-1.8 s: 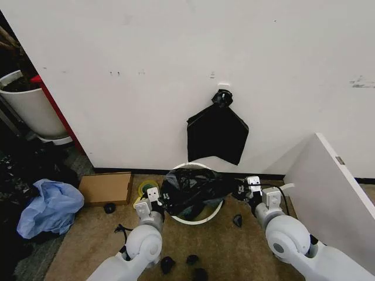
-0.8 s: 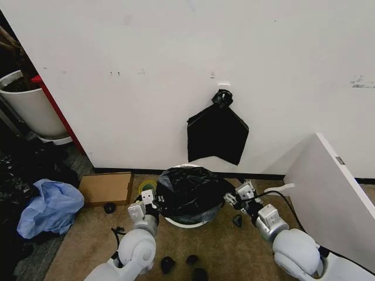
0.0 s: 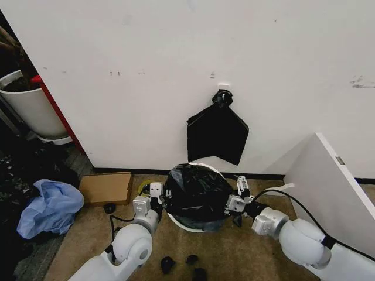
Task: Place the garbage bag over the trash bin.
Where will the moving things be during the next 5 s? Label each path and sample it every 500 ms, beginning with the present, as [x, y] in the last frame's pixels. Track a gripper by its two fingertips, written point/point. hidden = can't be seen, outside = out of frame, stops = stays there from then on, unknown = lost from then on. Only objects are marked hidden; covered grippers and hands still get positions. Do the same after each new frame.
black garbage bag: [199, 197] [201, 200] [202, 203] [202, 205] [201, 204] [201, 203] [202, 202] [203, 201] [193, 196] stops
pale green trash bin with white rim: [196, 198] [200, 202] [202, 205] [201, 206] [200, 205] [199, 205] [198, 204] [196, 204] [192, 201] stops
robot's left gripper: [170, 185]/[171, 185] [174, 188]/[175, 188] [176, 190]/[177, 190] [176, 193]/[176, 193] [173, 189]/[174, 190] [175, 185]/[175, 186] [176, 184]/[176, 184] [172, 185]/[172, 185] [164, 190]/[164, 190] stops
robot's right gripper: [226, 176]/[217, 198] [220, 174]/[215, 196] [212, 178]/[208, 195] [209, 183]/[208, 189] [210, 176]/[210, 176] [223, 171]/[223, 171] [228, 176]/[228, 176] [235, 165]/[228, 168] [234, 175]/[221, 174] [239, 186]/[224, 184] [229, 187]/[219, 186]

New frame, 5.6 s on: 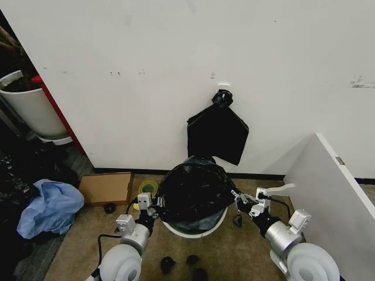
pale green trash bin with white rim: [193, 201] [192, 198] [190, 195] [188, 195] [189, 196] [193, 197] [193, 196] [192, 195] [193, 195] [194, 195] [196, 196]
robot's right gripper: [228, 185]/[228, 185] [238, 189]/[238, 189] [234, 201]/[234, 201] [243, 196]/[236, 194] [227, 206]/[206, 222] [221, 204]/[207, 219] [212, 213]/[208, 218] [208, 216]/[207, 217] [207, 233]/[207, 233] [206, 227]/[206, 227] [211, 234]/[211, 234]

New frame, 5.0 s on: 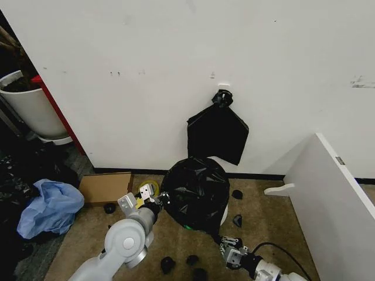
black garbage bag: [196, 195] [191, 194] [185, 188] [193, 190] [202, 193] [208, 198] [211, 202] [213, 205] [213, 207] stops
pale green trash bin with white rim: [196, 196] [191, 194] [185, 189] [193, 192] [202, 195] [207, 199] [210, 203] [212, 206] [212, 208] [212, 208] [214, 210]
robot's left gripper: [168, 191]/[169, 191] [165, 191]/[165, 191] [158, 185]/[159, 184] [165, 180]/[165, 180] [174, 181]/[174, 181] [184, 186]/[184, 186] [182, 186]/[183, 186] [184, 189]/[184, 189] [186, 188]/[186, 189] [184, 188]/[185, 188] [190, 192]/[190, 193]
robot's right gripper: [211, 234]/[211, 234] [211, 230]/[207, 239] [221, 219]/[207, 240] [218, 207]/[207, 212] [207, 202]/[207, 202] [203, 200]/[203, 200] [201, 200]/[201, 200] [203, 201]/[203, 201] [205, 200]/[205, 200] [201, 196]/[201, 196] [203, 196]/[203, 196]

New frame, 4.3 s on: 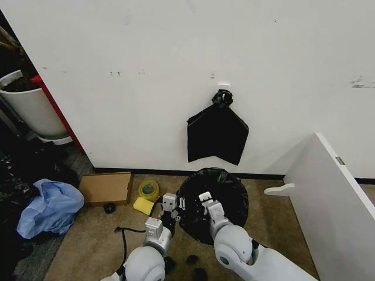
black garbage bag: [213, 206] [214, 209] [215, 211] [217, 214] [219, 216] [221, 217] [218, 216] [209, 211] [202, 205] [203, 203] [204, 200]
pale green trash bin with white rim: [212, 207] [213, 209] [214, 212] [216, 215] [218, 216] [219, 217] [217, 216] [208, 211] [201, 206] [202, 203] [203, 203]
robot's left gripper: [184, 189]/[184, 189] [188, 193]/[189, 193] [188, 192]/[189, 192] [187, 192]/[188, 192] [190, 194]/[190, 194] [192, 196]/[192, 196] [190, 194]/[191, 194] [183, 192]/[184, 192] [175, 195]/[175, 195] [179, 198]/[179, 198] [173, 196]/[182, 193]
robot's right gripper: [200, 199]/[200, 199] [202, 196]/[202, 196] [205, 198]/[205, 198] [208, 199]/[207, 199] [204, 196]/[204, 196] [199, 202]/[199, 202] [204, 209]/[204, 209] [206, 197]/[205, 197] [215, 182]/[201, 187] [250, 187]/[224, 189] [253, 190]/[227, 190]

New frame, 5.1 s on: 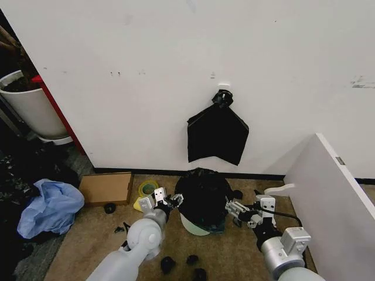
robot's left gripper: [172, 196]/[182, 193] [154, 182]/[176, 182] [131, 203]/[160, 207] stops
robot's right gripper: [253, 190]/[227, 190] [268, 181]/[241, 180] [296, 201]/[266, 198] [293, 204]/[261, 203] stops

